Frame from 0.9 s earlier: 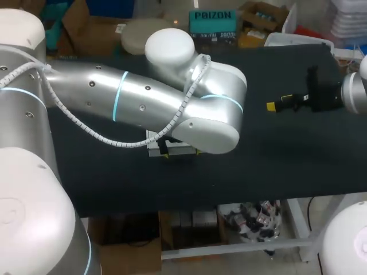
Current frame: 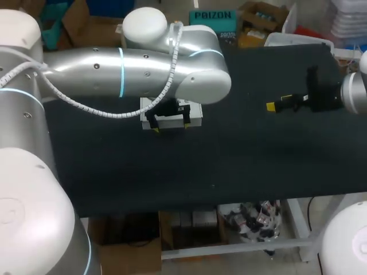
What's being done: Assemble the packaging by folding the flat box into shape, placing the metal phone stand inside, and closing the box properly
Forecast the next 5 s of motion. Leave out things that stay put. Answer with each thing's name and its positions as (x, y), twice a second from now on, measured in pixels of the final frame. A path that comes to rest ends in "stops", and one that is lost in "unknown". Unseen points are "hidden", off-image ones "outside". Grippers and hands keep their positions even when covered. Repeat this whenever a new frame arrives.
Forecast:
white cardboard box: (171, 111) (169, 99) (168, 90) (168, 86) stops
robot's left gripper: (170, 125) (167, 113) (167, 103) (169, 100) (163, 102) (150, 109) (144, 109) (146, 103) (142, 103) (140, 106) (138, 106)

